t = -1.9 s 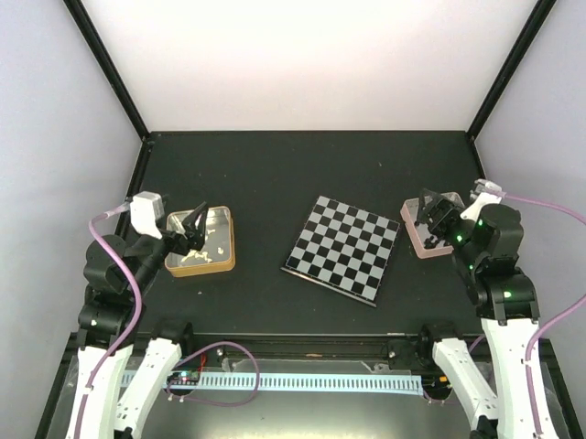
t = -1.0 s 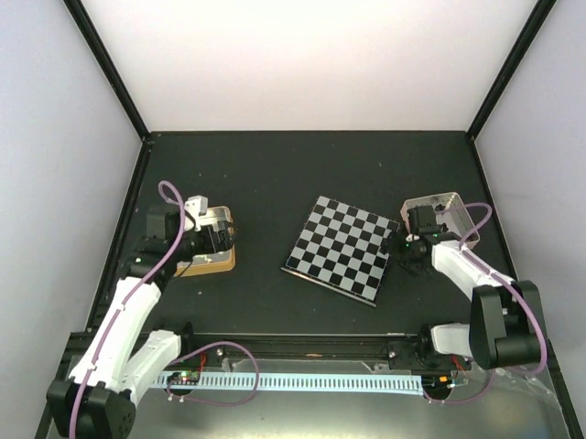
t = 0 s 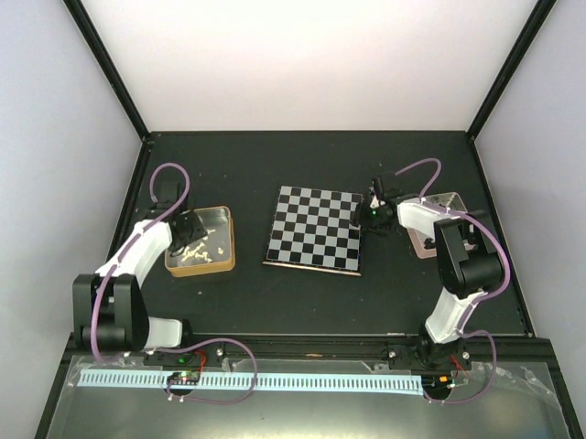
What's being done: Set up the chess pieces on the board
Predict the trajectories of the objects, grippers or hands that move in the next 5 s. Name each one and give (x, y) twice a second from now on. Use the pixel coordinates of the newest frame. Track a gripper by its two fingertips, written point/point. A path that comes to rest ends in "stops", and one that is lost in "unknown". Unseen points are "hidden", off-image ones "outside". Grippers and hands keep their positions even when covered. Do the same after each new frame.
white chess king: hidden (194, 237) (194, 237) hidden hidden hidden hidden hidden hidden (318, 258) (318, 258)
robot's left gripper: (182, 240)/(199, 231) (187, 234)/(196, 230) (191, 229)/(194, 228) (252, 223)/(255, 223) (301, 253)/(304, 254) (304, 252)/(315, 255) (302, 251)/(315, 255) (300, 255)/(310, 258) (310, 257)/(314, 259) (316, 257)/(319, 259) (313, 254)/(325, 258)
robot's right gripper: (351, 221)/(367, 228) (360, 211)/(377, 217) (364, 205)/(382, 211) (368, 212)/(386, 219) (371, 224)/(389, 231) stops

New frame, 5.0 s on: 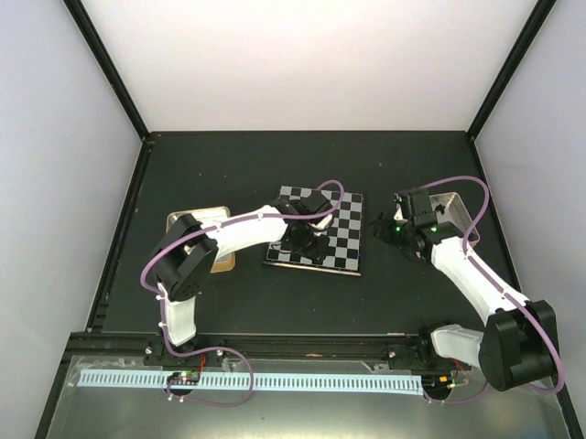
white chess pawn: hidden hidden hidden (205, 238) hidden hidden hidden hidden hidden (276, 244) (276, 244)
robot's left gripper: (313, 254)/(325, 258) (274, 215)/(297, 217) (200, 232)/(214, 227) (196, 236)/(202, 232) (199, 235)/(204, 233) (203, 225)/(204, 224) (259, 225)/(261, 225) (275, 242)/(277, 242) (274, 241)/(276, 241) (264, 238)/(282, 240) (219, 228)/(236, 225)

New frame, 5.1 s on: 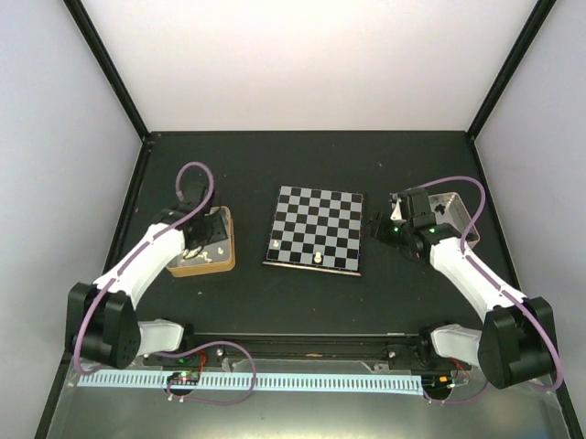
robot's left gripper: (203, 237)/(222, 231) (175, 253)/(189, 245) (174, 245)/(179, 242) (178, 243)/(181, 241) (193, 224)/(195, 223) (257, 233)/(260, 233) (289, 251)/(292, 252) (295, 249)/(298, 250) (293, 249)/(301, 253) (284, 226)/(301, 232) (192, 230)/(218, 220)

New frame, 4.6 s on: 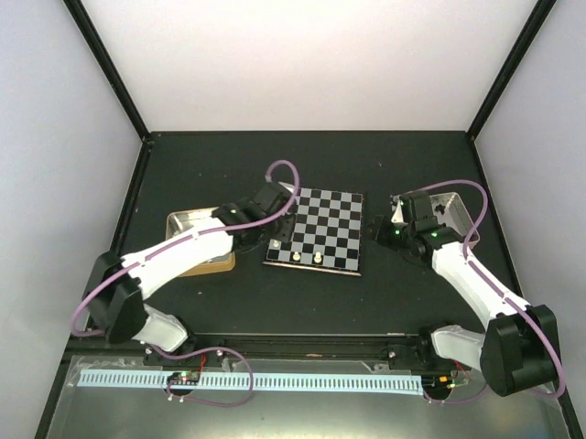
white chess pawn: hidden hidden hidden (202, 248) (202, 248) (202, 248) (202, 248) hidden (300, 216) stops
robot's left gripper: (274, 218)/(292, 223) (185, 237)/(207, 227) (183, 255)/(192, 248) (189, 246)/(194, 243) (186, 242)/(197, 235) (190, 237)/(199, 231) (196, 236)/(198, 234) (272, 213)/(275, 213) (298, 220)/(298, 223) stops
robot's right gripper: (364, 228)/(377, 234) (363, 231)/(376, 236) (360, 233)/(374, 238) (359, 231)/(373, 236) (359, 229)/(372, 234) (359, 229)/(372, 234) (357, 229)/(370, 234) (304, 217)/(315, 222) (294, 210)/(299, 214) (296, 213)/(298, 216) (298, 215)/(299, 215)

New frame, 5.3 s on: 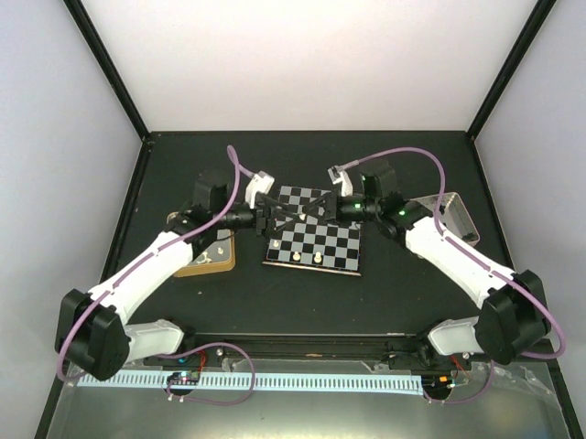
white chess pawn: (302, 217) hidden hidden hidden hidden hidden hidden hidden hidden hidden (285, 246)
robot's left gripper: (288, 208)/(298, 219) (222, 213)/(249, 211) (196, 224)/(225, 215) (194, 228)/(222, 217) (194, 229)/(222, 218) (193, 231)/(222, 218) (202, 242)/(215, 235) (203, 239)/(213, 232) (204, 236)/(210, 232) (205, 238)/(210, 235) (211, 231)/(216, 229)
robot's right gripper: (304, 210)/(305, 210) (293, 225)/(294, 225) (285, 235)/(287, 235) (285, 243)/(287, 242) (283, 241)/(286, 240) (280, 240)/(292, 237) (279, 234)/(291, 232) (281, 236)/(292, 234) (281, 235)/(292, 233) (280, 235)/(291, 234) (278, 225)/(289, 225)

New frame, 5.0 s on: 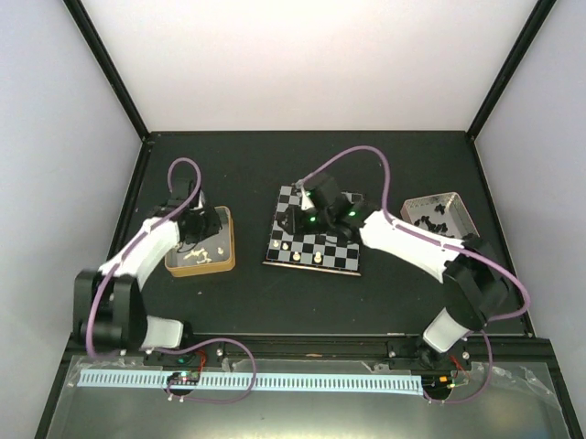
white chess pawn: hidden (266, 207) (275, 211) (277, 212) (283, 213) (292, 214) hidden hidden hidden hidden (298, 246)
robot's left gripper: (213, 229)/(217, 227) (265, 211)/(267, 211) (276, 215)/(276, 217) (276, 216)/(277, 218) (276, 215)/(278, 221) (250, 210)/(266, 215) (230, 215)/(251, 215) (229, 215)/(251, 216) (230, 216)/(252, 217) (219, 224)/(240, 219) (201, 221)/(218, 212)
robot's right gripper: (279, 223)/(289, 223) (279, 205)/(288, 211) (277, 206)/(280, 210) (275, 210)/(277, 212) (278, 211)/(278, 211) (296, 213)/(297, 213) (297, 239)/(298, 239) (296, 239)/(298, 239) (294, 242)/(300, 240) (293, 233)/(302, 230) (296, 227)/(305, 226)

